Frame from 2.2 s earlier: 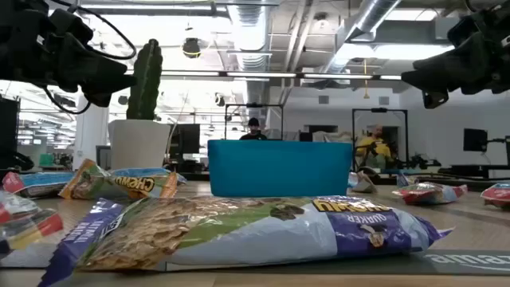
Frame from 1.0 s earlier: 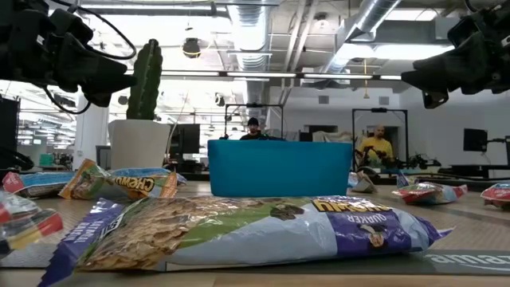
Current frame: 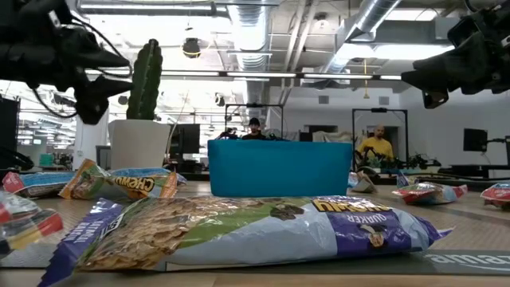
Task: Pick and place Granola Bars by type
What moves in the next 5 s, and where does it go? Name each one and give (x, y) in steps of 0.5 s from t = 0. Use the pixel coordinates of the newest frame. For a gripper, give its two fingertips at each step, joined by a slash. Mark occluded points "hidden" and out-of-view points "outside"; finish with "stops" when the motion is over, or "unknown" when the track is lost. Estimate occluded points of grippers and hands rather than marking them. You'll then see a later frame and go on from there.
orange Chewy granola bar: (119, 183) (119, 183) (119, 183) (119, 183) (119, 183) (119, 183) (120, 182) (122, 182) (136, 134) (156, 62) (182, 20)
purple Chewy granola bar: (243, 234) (243, 234) (243, 234) (243, 234) (243, 234) (243, 234) (243, 234) (243, 234) (247, 235) (253, 236) (257, 237)
robot's left gripper: (134, 86)/(128, 67) (134, 89)/(132, 67) (142, 96)/(145, 78) (167, 72)/(158, 58) (126, 120)/(99, 112) (131, 164)/(100, 170) (121, 194)/(87, 201) (116, 200)/(103, 204) (142, 150)/(134, 149) (191, 25)/(189, 20) (198, 23)/(199, 19)

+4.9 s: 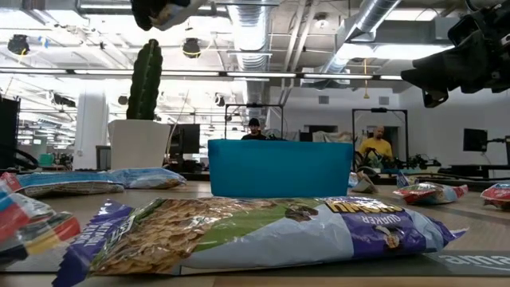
orange Chewy granola bar: (171, 10) (213, 47) (248, 84) (264, 116) (262, 134) hidden hidden hidden hidden hidden hidden
robot's left gripper: (192, 12)/(191, 7) (228, 55)/(230, 53) (258, 90)/(261, 90) (259, 132)/(261, 132) (257, 139)/(260, 139) (256, 131)/(261, 130) (221, 100)/(224, 98) (149, 127)/(144, 128) (156, 154)/(148, 157) (160, 168)/(151, 174) (156, 179)/(149, 183)

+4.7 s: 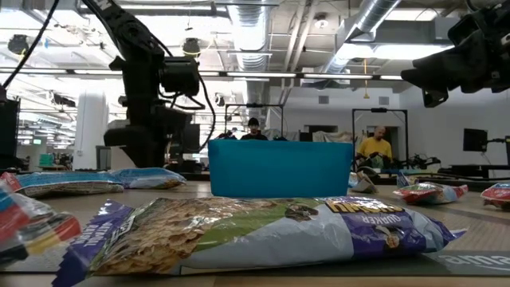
light blue and orange granola bar: hidden hidden (169, 159) (192, 115) (219, 97) (250, 116) (269, 127) hidden hidden hidden hidden
robot's left gripper: (158, 174)/(148, 179) (155, 179)/(151, 182) (160, 168)/(160, 168) (192, 105)/(192, 104) (229, 82)/(230, 82) (269, 100)/(270, 100) (272, 131)/(273, 131) (268, 132)/(273, 132) (271, 117)/(275, 115) (270, 109)/(274, 106) (231, 112)/(234, 108)

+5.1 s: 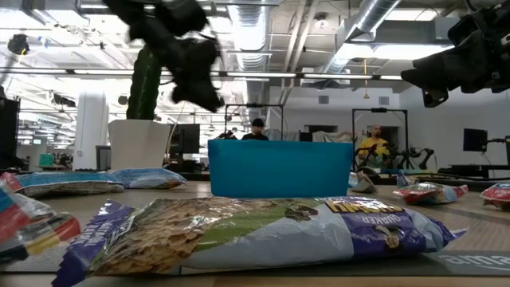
robot's left gripper: (216, 111)/(219, 107) (169, 98)/(167, 92) (151, 73)/(146, 64) (138, 64)/(131, 55) (134, 69)/(127, 64) stops
robot's right gripper: (413, 67)/(403, 76) (413, 67)/(403, 75) (413, 67)/(403, 76) (413, 67)/(403, 76) (413, 67)/(403, 76) (413, 67)/(403, 76) (416, 45)/(408, 63) (401, 33)/(396, 50) (360, 83)/(366, 91) (344, 125)/(354, 128) (350, 157)/(361, 158)

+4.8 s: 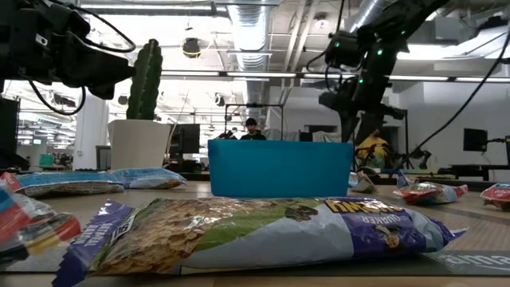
light blue and orange granola bar: hidden hidden hidden hidden hidden hidden (333, 134) (290, 112) (276, 128) hidden hidden
robot's right gripper: (344, 146)/(355, 147) (349, 166)/(362, 167) (346, 176)/(357, 177) (349, 179)/(359, 180) (342, 183)/(349, 184) (346, 179)/(346, 179) (333, 129)/(333, 129) (286, 113)/(286, 113) (274, 132)/(274, 132) (277, 136)/(281, 135) (316, 122)/(323, 122)

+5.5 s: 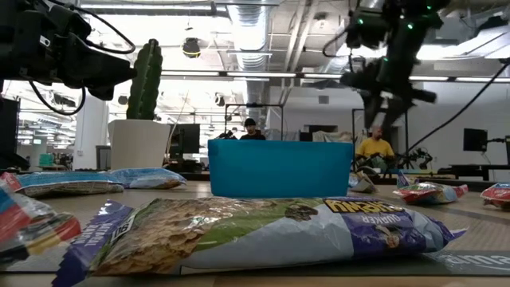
white and tan granola bar: (359, 183) (359, 183) (360, 183) (362, 177) (349, 149) (324, 123) (290, 117) (281, 128) hidden hidden hidden
robot's right gripper: (368, 131)/(381, 134) (349, 164)/(367, 169) (346, 183)/(366, 187) (354, 189)/(362, 190) (350, 167)/(353, 168) (312, 115)/(315, 115) (275, 121)/(276, 121) (272, 125)/(274, 124) (266, 106)/(269, 109) (309, 83)/(312, 88) (408, 114)/(413, 117)

